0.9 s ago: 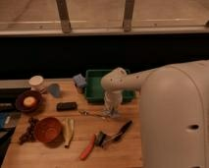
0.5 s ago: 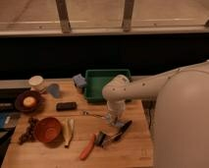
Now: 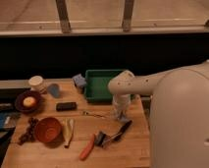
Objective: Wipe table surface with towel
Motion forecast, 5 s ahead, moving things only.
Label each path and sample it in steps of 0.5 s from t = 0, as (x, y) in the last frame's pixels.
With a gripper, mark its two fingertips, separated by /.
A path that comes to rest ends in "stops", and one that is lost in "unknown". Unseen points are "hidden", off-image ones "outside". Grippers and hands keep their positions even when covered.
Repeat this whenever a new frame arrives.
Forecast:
small blue-grey towel: (121, 118) (122, 112) (108, 115) (105, 120) (117, 126) (121, 117) (112, 118) (108, 122) (118, 122) (121, 116) (112, 115)
robot's right gripper: (120, 114)/(121, 114) (123, 109)/(125, 109) (109, 112)/(110, 111) (105, 116)/(106, 116) (116, 121)/(118, 121) (121, 114)/(122, 114) (115, 114)/(116, 113) (107, 120)/(108, 119) (118, 120)/(120, 120) (123, 112)/(125, 112) (113, 111)/(114, 110)

